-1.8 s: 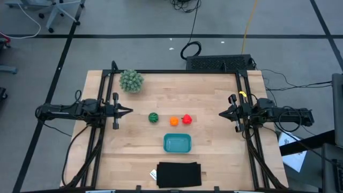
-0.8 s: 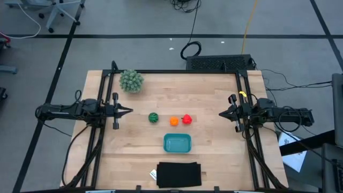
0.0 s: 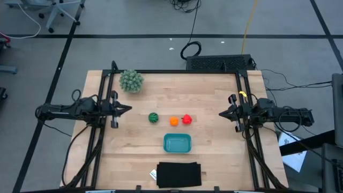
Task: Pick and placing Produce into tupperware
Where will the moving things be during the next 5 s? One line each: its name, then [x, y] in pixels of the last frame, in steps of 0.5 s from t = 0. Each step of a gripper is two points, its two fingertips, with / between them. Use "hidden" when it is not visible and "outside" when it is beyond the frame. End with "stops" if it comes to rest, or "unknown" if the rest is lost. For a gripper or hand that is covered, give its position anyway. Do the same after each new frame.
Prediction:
robot's left gripper: [132, 107]/[132, 108] [131, 104]/[132, 104] [131, 103]/[132, 104] [130, 100]/[130, 101] [129, 93]/[130, 94] [136, 86]/[136, 86] [148, 81]/[148, 81] [156, 78]/[156, 79] [156, 80]/[156, 80] [155, 85]/[155, 85] [149, 97]/[149, 97]

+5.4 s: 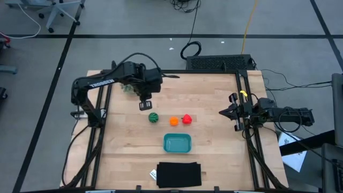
robot's left gripper: [150, 97]/[150, 98] [151, 100]/[151, 101] [154, 103]/[154, 104] [155, 102]/[155, 106] [154, 100]/[155, 114] [157, 99]/[157, 114] [158, 107]/[156, 121] [158, 111]/[157, 124] [154, 107]/[157, 120] [153, 111]/[156, 124] [154, 111]/[157, 124]

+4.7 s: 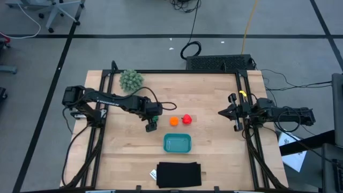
small green toy watermelon: [153, 117] [153, 117] [153, 117] [153, 117] [153, 117] [155, 116] [157, 113] [160, 110] [163, 104] [165, 103] [172, 111]
robot's left gripper: [154, 112]/[156, 124] [154, 111]/[156, 123] [155, 111]/[157, 123] [154, 111]/[156, 123] [154, 112]/[156, 124] [155, 114]/[156, 123] [157, 112]/[157, 122] [161, 105]/[161, 116] [163, 97]/[164, 109] [166, 96]/[166, 108] [174, 104]/[172, 116]

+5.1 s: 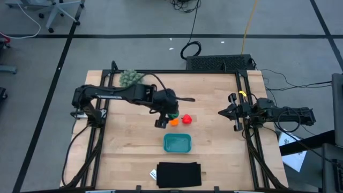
small green toy watermelon: [174, 113] [178, 123] [177, 134] [178, 139] [176, 142] stops
robot's left gripper: [176, 107]/[173, 119] [182, 117]/[177, 128] [183, 129]/[175, 138] [184, 135]/[176, 143] [182, 138]/[173, 145] [182, 141]/[172, 147] stops

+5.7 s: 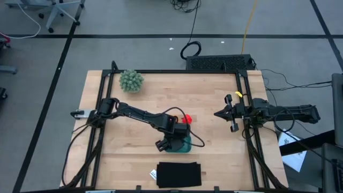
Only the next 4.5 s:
robot's left gripper: [181, 143]/[171, 149] [182, 143]/[173, 148] [181, 141]/[172, 147] [182, 141]/[172, 148] [181, 141]/[171, 148] [184, 137]/[174, 146] [184, 141]/[179, 145] [181, 143]/[181, 143] [184, 144]/[184, 144] [179, 143]/[179, 143]

